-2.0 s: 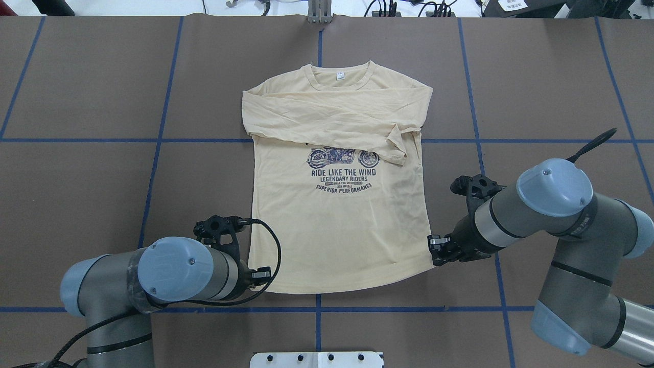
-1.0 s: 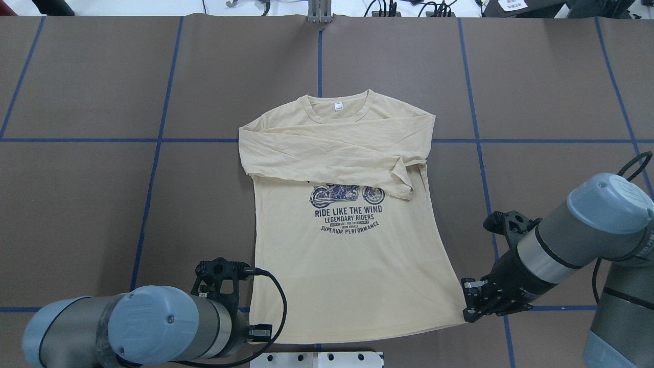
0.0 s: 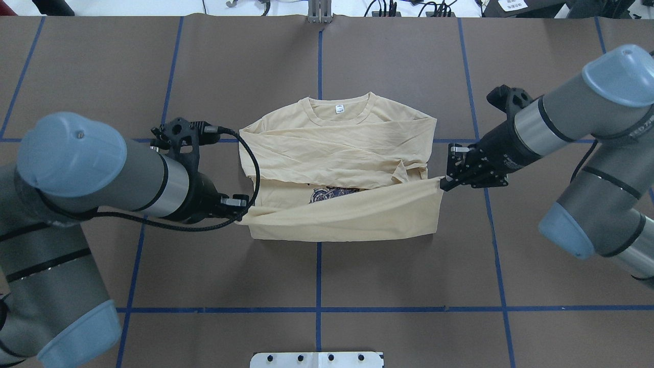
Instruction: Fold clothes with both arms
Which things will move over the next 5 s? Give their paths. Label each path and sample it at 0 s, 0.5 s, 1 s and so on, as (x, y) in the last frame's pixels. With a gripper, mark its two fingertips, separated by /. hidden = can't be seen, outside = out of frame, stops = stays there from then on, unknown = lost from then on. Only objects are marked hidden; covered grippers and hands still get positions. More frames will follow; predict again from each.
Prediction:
cream printed T-shirt: (340, 170) (338, 164) (337, 158) (339, 156) (340, 153) stops
robot's left gripper: (240, 214)/(241, 214) (244, 150)/(245, 150) (238, 130)/(239, 130) (236, 129)/(237, 129) (237, 129)/(238, 129) (250, 120)/(251, 120) (256, 107)/(257, 107) (249, 103)/(249, 102) stops
robot's right gripper: (441, 184)/(442, 185) (431, 130)/(432, 131) (425, 115)/(426, 115) (433, 101)/(434, 101) (428, 92)/(429, 92) (417, 82)/(418, 82) (413, 79)/(414, 79) (412, 81)/(413, 82) (416, 86)/(416, 87) (416, 90)/(417, 90) (410, 98)/(410, 99)

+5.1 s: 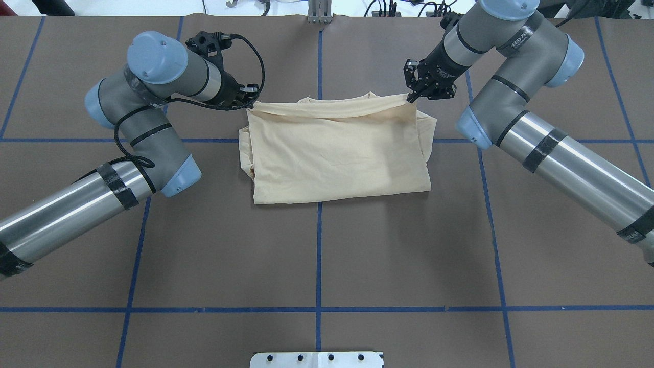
cream printed T-shirt: (338, 148) (338, 149) (338, 149) (338, 149) (338, 149) (338, 149) (338, 149) (338, 149) (333, 162) (326, 195) (325, 220)
robot's left gripper: (250, 105)/(251, 105) (244, 106)/(256, 104) (230, 104)/(261, 100) (229, 98)/(264, 93) stops
robot's right gripper: (409, 99)/(410, 99) (402, 97)/(415, 104) (402, 91)/(432, 107) (403, 133)/(434, 149) (410, 167)/(441, 182) (402, 181)/(433, 195) (405, 185)/(426, 195) (416, 191)/(417, 191) (400, 210)/(401, 210) (349, 285)/(350, 286) (316, 334)/(321, 337)

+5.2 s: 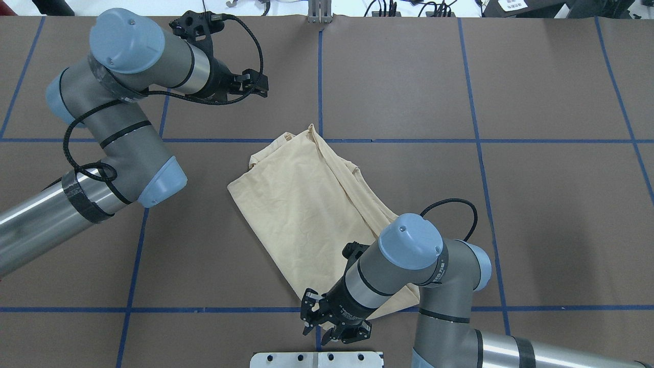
cream printed T-shirt: (325, 227) (326, 227) (326, 227) (327, 227) (327, 227) (327, 227) (327, 227) (327, 227) (324, 220) (318, 207) (311, 191)
robot's left gripper: (228, 99)/(265, 93) (227, 113)/(263, 108) (226, 167)/(261, 159) (224, 189)/(256, 181) (224, 191)/(254, 184) (226, 191)/(250, 186) (233, 190)/(247, 187) (241, 185)/(242, 185) (246, 164)/(247, 164) (262, 129)/(263, 129) (275, 106)/(276, 105)
robot's right gripper: (308, 331)/(321, 338) (325, 227)/(359, 251) (363, 155)/(396, 177) (368, 141)/(400, 163) (369, 139)/(401, 161) (369, 138)/(401, 161) (370, 136)/(402, 158) (373, 133)/(405, 156) (378, 126)/(409, 149) (381, 121)/(413, 145) (389, 119)/(420, 143)

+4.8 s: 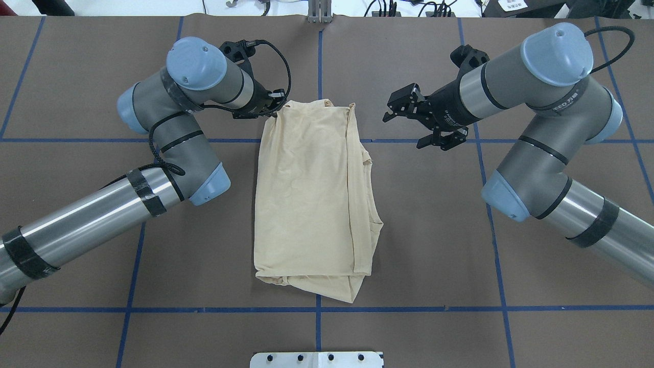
cream printed T-shirt: (315, 198) (307, 182) (304, 176) stops
robot's left gripper: (273, 114)/(274, 113) (268, 98)/(269, 98) (254, 90)/(267, 86) (226, 71)/(258, 62) (197, 75)/(232, 66) (176, 82)/(213, 75) (167, 88)/(204, 81) stops
robot's right gripper: (386, 119)/(417, 143) (389, 119)/(420, 143) (389, 118)/(420, 142) (385, 122)/(417, 143) (349, 147)/(384, 160) (327, 201)/(365, 198) (316, 239)/(349, 222) (324, 242)/(344, 226) (329, 247)/(345, 234) (335, 243)/(343, 236) (340, 234)/(341, 234)

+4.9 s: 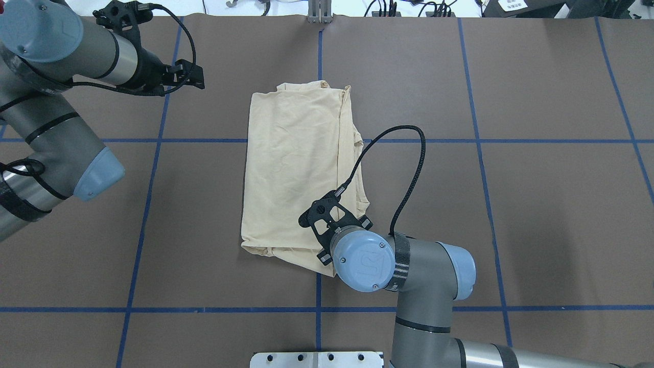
robot's right gripper: (340, 235)/(341, 235) (346, 229)/(346, 229) (360, 238)/(360, 238) (365, 245)/(366, 245) (372, 246)/(372, 246) (365, 240)/(384, 233) (352, 218)/(389, 203) (351, 210)/(385, 195) (354, 211)/(388, 196) (357, 208)/(391, 193) (369, 198)/(402, 184)

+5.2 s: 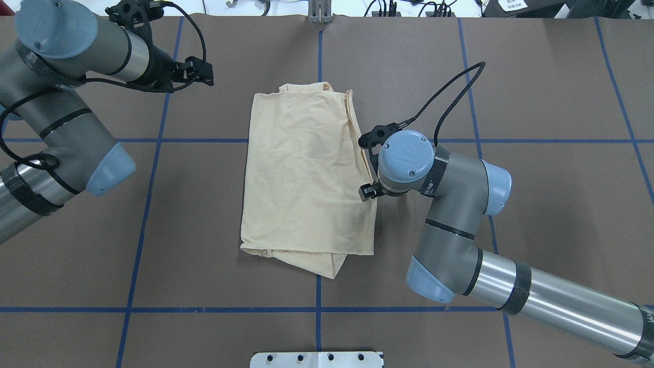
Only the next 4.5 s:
robot's left gripper: (174, 88)/(211, 82) (176, 88)/(212, 82) (176, 91)/(213, 84) (207, 137)/(240, 122) (236, 213)/(266, 195) (244, 243)/(274, 225) (241, 244)/(271, 227) (239, 244)/(269, 227) (238, 245)/(268, 229) (246, 243)/(268, 231)
robot's right gripper: (374, 194)/(408, 181) (380, 176)/(415, 163) (365, 167)/(402, 158) (365, 172)/(404, 172) (360, 172)/(399, 179) (356, 174)/(395, 183) stops

